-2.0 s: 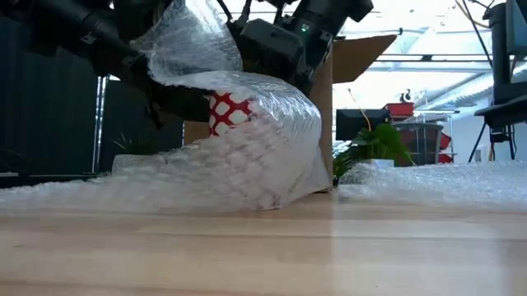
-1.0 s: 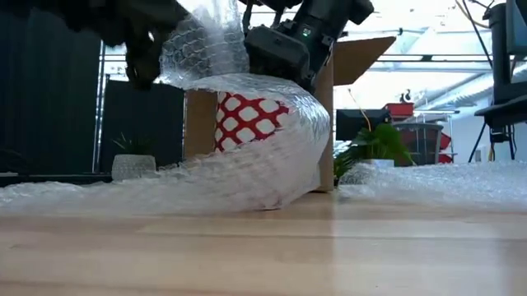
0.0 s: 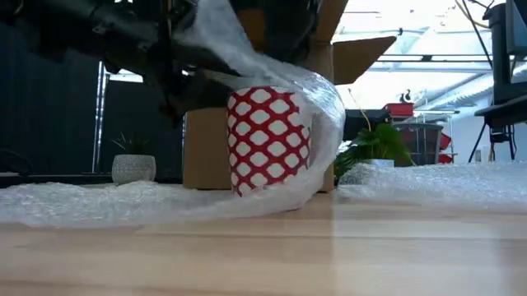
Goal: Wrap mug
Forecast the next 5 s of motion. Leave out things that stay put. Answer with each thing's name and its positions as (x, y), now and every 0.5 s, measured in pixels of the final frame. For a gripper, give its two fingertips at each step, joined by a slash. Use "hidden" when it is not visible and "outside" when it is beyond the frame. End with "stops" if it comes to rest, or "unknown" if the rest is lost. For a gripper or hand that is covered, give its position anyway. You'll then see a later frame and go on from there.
red and white patterned mug: (273, 146) (272, 146) (271, 146) (271, 146) (271, 146) (271, 146) (269, 146) (262, 146) (257, 146) (263, 146) (266, 146)
clear bubble wrap sheet: (206, 155) (211, 155) (217, 155) (222, 155) (214, 141) (212, 145) (210, 146) (199, 144) (190, 143) (194, 141) (194, 143)
left gripper: (239, 99)/(250, 79) (231, 96)/(242, 75) (223, 94)/(233, 70) (216, 92)/(224, 66) (155, 104)/(162, 78) (109, 87)/(131, 72) (125, 96)/(146, 86) (131, 118)/(147, 107) (136, 135)/(148, 124) (133, 129)/(145, 119) (125, 102)/(136, 91)
right gripper: (274, 81)/(287, 83) (265, 80)/(278, 82) (256, 79)/(269, 80) (247, 77)/(260, 79) (223, 96)/(235, 101) (219, 98)/(230, 104) (221, 94)/(232, 99) (240, 67)/(250, 68) (258, 55)/(269, 53) (272, 103)/(288, 104) (276, 132)/(294, 133)

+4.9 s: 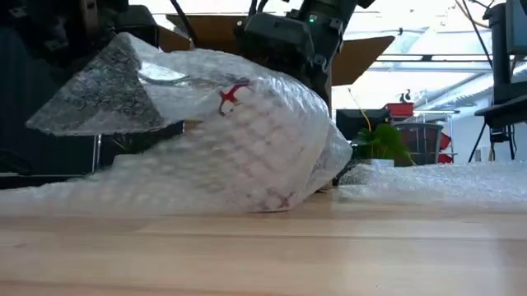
red and white patterned mug: (266, 146) (267, 146) (268, 147) (270, 147) (274, 147) (278, 146) (279, 147) (276, 147) (273, 147) (268, 146) (265, 146)
clear bubble wrap sheet: (194, 144) (195, 142) (196, 139) (199, 140) (208, 146) (216, 152) (219, 160) (219, 168) (214, 170) (202, 163) (206, 151)
left gripper: (124, 104)/(136, 93) (130, 97)/(138, 83) (137, 91)/(140, 73) (156, 89)/(156, 70) (191, 94)/(193, 78) (226, 98)/(229, 86) (238, 105)/(243, 93) (234, 112)/(241, 101) (231, 115)/(238, 105) stops
right gripper: (276, 132)/(294, 133) (274, 132)/(292, 134) (273, 132)/(290, 134) (274, 131)/(290, 135) (280, 131)/(295, 134) (286, 130)/(300, 133) (288, 117)/(301, 119) (288, 96)/(299, 98) (293, 88)/(305, 90) (307, 101)/(322, 102) (287, 99)/(300, 103)

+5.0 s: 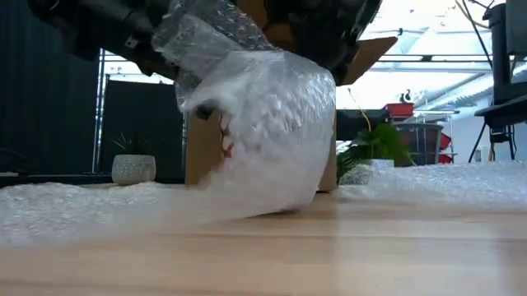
red and white patterned mug: (265, 146) (259, 146) (253, 146) (249, 145) (246, 145) (245, 145) (243, 143) (245, 142) (249, 141) (255, 144) (242, 143)
clear bubble wrap sheet: (206, 151) (202, 148) (198, 144) (194, 143) (191, 144) (189, 144) (187, 145) (187, 149) (188, 155) (181, 154) (175, 150)
left gripper: (229, 115)/(235, 104) (223, 110)/(229, 99) (217, 104)/(223, 94) (213, 103)/(219, 93) (210, 105)/(217, 95) (209, 105)/(217, 95) (209, 104)/(216, 94) (215, 97)/(223, 88) (226, 86)/(235, 78) (221, 82)/(231, 74) (221, 81)/(231, 72)
right gripper: (287, 99)/(300, 103) (276, 104)/(289, 109) (265, 110)/(279, 116) (266, 104)/(279, 109) (274, 89)/(286, 93) (262, 78)/(276, 82) (257, 91)/(271, 96) (258, 95)/(272, 99) (263, 99)/(276, 104) (257, 113)/(270, 118) (250, 118)/(264, 123)

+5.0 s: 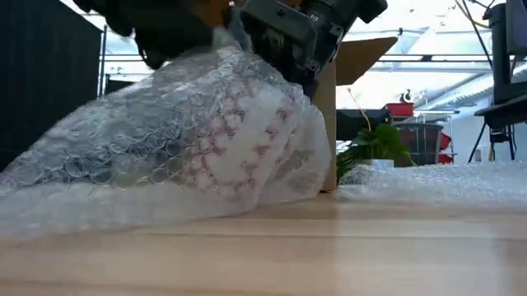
red and white patterned mug: (242, 143) (236, 143) (244, 145) (252, 146) (254, 146) (255, 146) (259, 147) stops
clear bubble wrap sheet: (175, 150) (167, 140) (176, 148) (184, 157) (186, 159) (186, 159) (191, 161) stops
left gripper: (221, 81)/(231, 72) (214, 66)/(224, 60) (220, 78)/(230, 71) (227, 90)/(235, 82) (228, 92)/(236, 84) (229, 93)/(237, 85) (234, 96)/(242, 88) (240, 99)/(247, 90) stops
right gripper: (250, 118)/(264, 123) (245, 95)/(259, 101) (252, 96)/(266, 100) (259, 96)/(273, 100) (236, 74)/(251, 78) (245, 89)/(260, 94) (257, 93)/(271, 98) (267, 92)/(280, 96) (273, 86)/(285, 90) (279, 80)/(290, 84) (286, 73)/(296, 76)

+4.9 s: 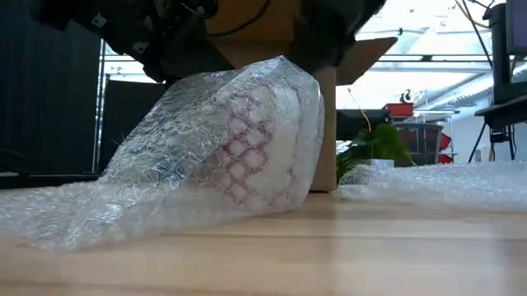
red and white patterned mug: (263, 146) (263, 146) (263, 146) (263, 146) (251, 140) (261, 139) (276, 141) (277, 142) (274, 142) (275, 142) (283, 143)
clear bubble wrap sheet: (194, 163) (194, 163) (194, 163) (193, 161) (195, 150) (200, 144) (206, 140) (208, 141) (214, 141) stops
left gripper: (240, 99)/(247, 90) (240, 99)/(247, 90) (240, 99)/(247, 90) (240, 99)/(247, 90) (219, 104)/(229, 95) (229, 97)/(238, 89) (247, 87)/(255, 79) stops
right gripper: (283, 75)/(294, 79) (296, 63)/(305, 67) (346, 138)/(356, 140) (312, 111)/(324, 113) (286, 93)/(293, 99) (303, 115)/(312, 120) (332, 146)/(342, 149) (321, 82)/(332, 86) (288, 66)/(302, 73) (290, 75)/(305, 79) (286, 82)/(301, 86)

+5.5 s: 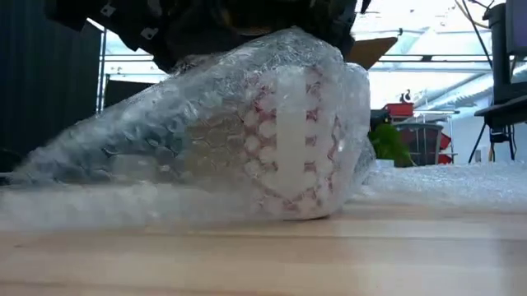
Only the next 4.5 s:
clear bubble wrap sheet: (210, 146) (213, 149) (217, 153) (218, 154) (217, 153) (216, 153) (215, 153) (215, 154) (221, 151) (225, 151)
left gripper: (250, 89)/(259, 81) (251, 89)/(259, 81) (251, 89)/(259, 81) (228, 96)/(238, 87) (189, 106)/(203, 96) (156, 117)/(174, 106) (148, 128)/(167, 116) (152, 125)/(169, 113) (138, 135)/(154, 124) (118, 160)/(139, 150)
right gripper: (281, 90)/(296, 94) (284, 82)/(300, 86) (287, 74)/(303, 77) (332, 81)/(350, 85) (405, 99)/(426, 104) (452, 102)/(474, 109) (381, 68)/(401, 82) (280, 116)/(326, 145) (328, 160)/(361, 173) (354, 159)/(381, 175)

